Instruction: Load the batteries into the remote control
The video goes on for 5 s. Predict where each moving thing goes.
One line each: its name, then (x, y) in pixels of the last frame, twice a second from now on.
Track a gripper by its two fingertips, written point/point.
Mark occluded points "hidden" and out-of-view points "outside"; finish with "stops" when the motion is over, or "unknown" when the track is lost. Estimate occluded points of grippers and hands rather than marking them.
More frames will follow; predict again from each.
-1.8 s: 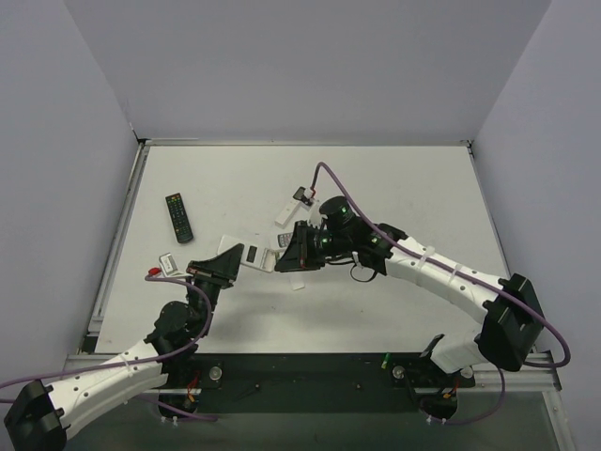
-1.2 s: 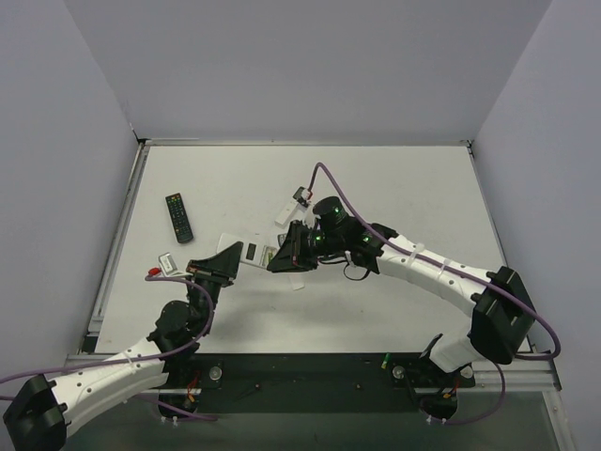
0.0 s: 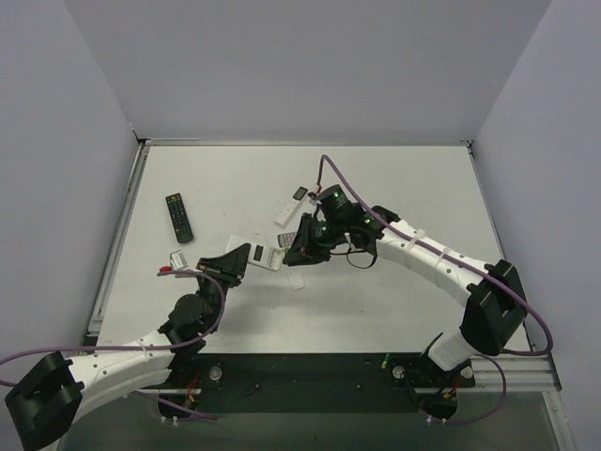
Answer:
white remote with open battery compartment: (255, 253) (255, 257) (258, 260) (259, 261) (259, 261) (262, 262) (279, 275) (269, 297) (271, 293) stops
green battery: (286, 256) hidden (334, 279) stops
robot's left gripper: (245, 245)/(247, 243) (245, 251)/(247, 248) (249, 254)/(252, 251) (251, 253)/(253, 251) (251, 252)/(253, 250) (250, 253)/(252, 250) (219, 265)/(239, 258) (205, 267)/(230, 263) (219, 287)/(244, 281) (225, 301)/(249, 294) (232, 301)/(255, 295)
robot's right gripper: (286, 262)/(286, 262) (331, 286)/(332, 286) (329, 283)/(342, 281) (293, 257)/(303, 259) (279, 267)/(284, 269) (281, 270)/(281, 270) (303, 277)/(304, 277) (289, 290)/(290, 290) (292, 287)/(293, 286) (292, 285)/(297, 282) (299, 265)/(302, 264)

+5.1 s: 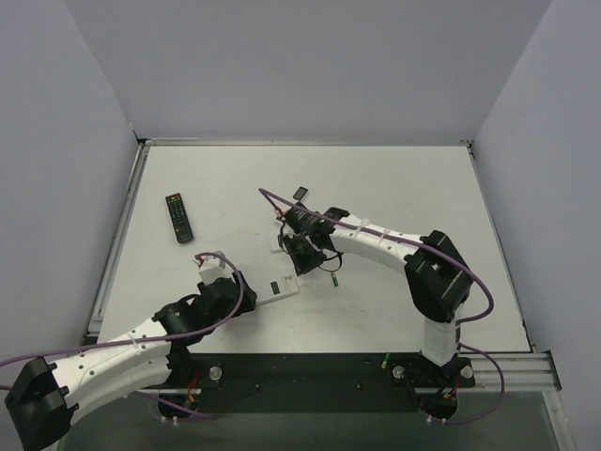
green battery: (334, 279) (334, 279) (334, 279) (334, 279) (334, 279) (334, 279) (310, 282) (297, 284) (290, 285) stops
robot's right gripper: (298, 274)/(301, 273) (293, 285)/(294, 284) (292, 285)/(294, 284) (337, 272)/(339, 271) (337, 282)/(340, 281) (336, 286)/(337, 286) (313, 287)/(313, 287) (293, 289)/(293, 289) stops

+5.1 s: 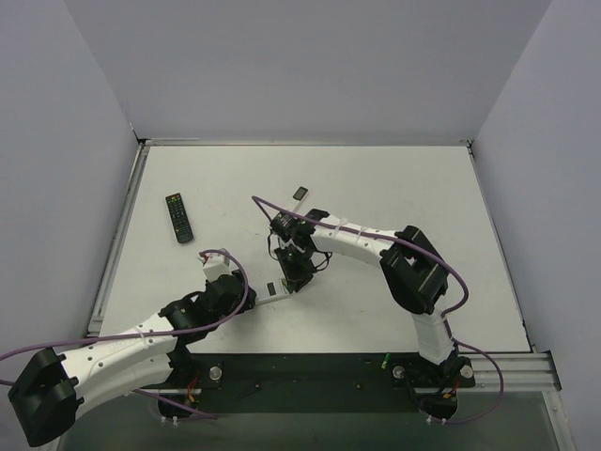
white remote with open battery compartment: (269, 292) (269, 292) (269, 292) (269, 292) (267, 291) (266, 289) (265, 287) (265, 285) hidden (267, 271) (268, 270)
robot's left gripper: (241, 296)/(255, 292) (241, 295)/(255, 290) (237, 297)/(256, 291) (237, 297)/(256, 291) (233, 297)/(252, 290) (229, 302)/(246, 292) (229, 308)/(243, 296) (232, 307)/(246, 295) (233, 294)/(244, 279) (242, 270)/(253, 252) (246, 266)/(260, 249)
robot's right gripper: (290, 293)/(293, 292) (285, 283)/(287, 282) (285, 287)/(286, 285) (284, 287)/(286, 286) (287, 298)/(288, 297) (281, 298)/(292, 280) (278, 306)/(285, 287) (278, 299)/(282, 292) (282, 298)/(285, 293) stops

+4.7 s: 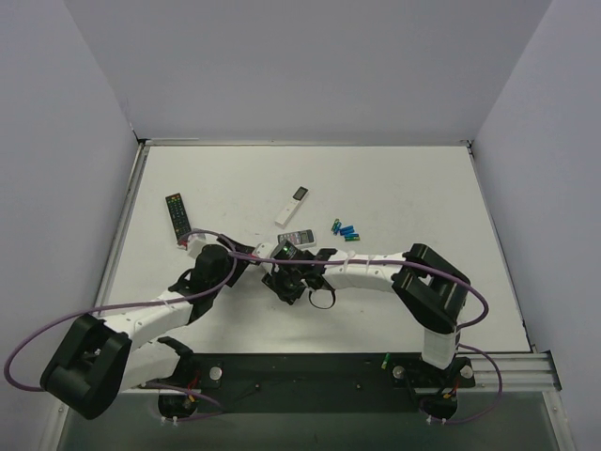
white remote with open battery compartment: (267, 271) (269, 270) (270, 269) (269, 276) (264, 282) (259, 287) (259, 283) (262, 277) stops
robot's left gripper: (243, 266)/(256, 248) (251, 267)/(266, 252) (257, 267)/(273, 255) (269, 268)/(275, 265) (266, 269)/(273, 268) (249, 279)/(254, 276) (250, 272)/(253, 269) (252, 268)/(255, 265) (252, 268)/(255, 265) (250, 268)/(257, 262) (243, 277)/(254, 267)
robot's right gripper: (281, 299)/(285, 293) (280, 301)/(288, 289) (293, 287)/(305, 275) (299, 282)/(312, 271) (307, 274)/(319, 266) (292, 280)/(301, 273) (265, 290)/(279, 282) (257, 292)/(277, 282) (257, 296)/(274, 287) (260, 296)/(272, 289) (270, 300)/(279, 289)

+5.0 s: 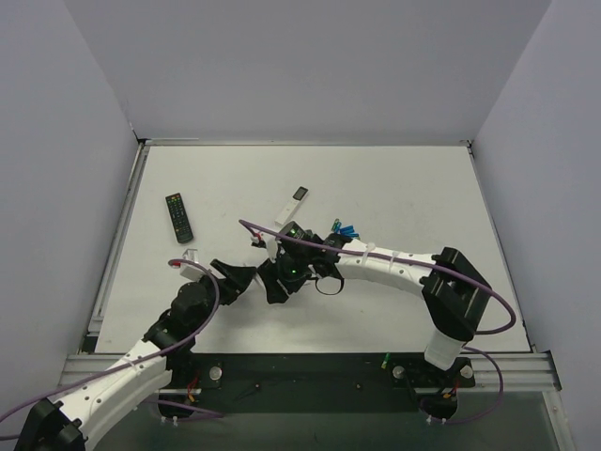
white remote with open battery compartment: (262, 278) (260, 283) (259, 286) (258, 284) (256, 280) (255, 288) stops
green battery: hidden hidden hidden hidden (294, 280) (294, 280) (294, 280) (294, 281) (295, 285) (307, 295) (315, 303)
robot's left gripper: (244, 278)/(255, 267) (249, 275)/(258, 265) (252, 276)/(258, 269) (250, 268)/(252, 265) (242, 264)/(245, 262) (242, 271)/(246, 269) stops
robot's right gripper: (270, 300)/(279, 289) (271, 308)/(278, 295) (271, 309)/(277, 296) (270, 305)/(278, 289) (284, 273)/(297, 262) (304, 277)/(312, 272) (308, 263)/(314, 261) (290, 272)/(293, 271) (289, 282)/(289, 282) (304, 296)/(305, 295) (309, 304)/(311, 297)

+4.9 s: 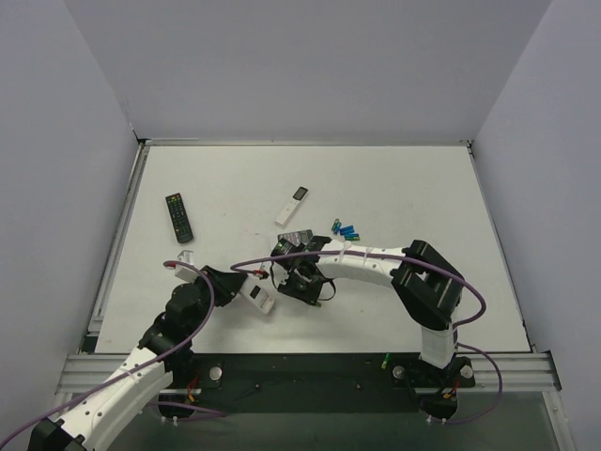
white remote with open battery compartment: (254, 292) (254, 291) (254, 292) (253, 293) (253, 293) (252, 293) (252, 293) (251, 292) (248, 286) (247, 281) (246, 278)
green battery: (315, 303) hidden hidden hidden (309, 294) (308, 293) hidden (304, 292) hidden hidden hidden
robot's left gripper: (242, 276)/(245, 274) (241, 276)/(244, 273) (241, 277)/(244, 274) (241, 277)/(244, 275) (241, 277)/(244, 275) (241, 276)/(244, 274) (240, 278)/(243, 275) (239, 277)/(242, 274) (235, 272)/(238, 269) (233, 267)/(236, 264) (234, 262)/(237, 259)
robot's right gripper: (309, 303)/(311, 298) (311, 302)/(318, 291) (321, 311)/(331, 297) (324, 304)/(334, 291) (322, 289)/(333, 278) (317, 288)/(328, 277) (304, 300)/(312, 287) (299, 291)/(312, 283) (298, 298)/(307, 294) (300, 298)/(307, 295) (310, 293)/(313, 292)

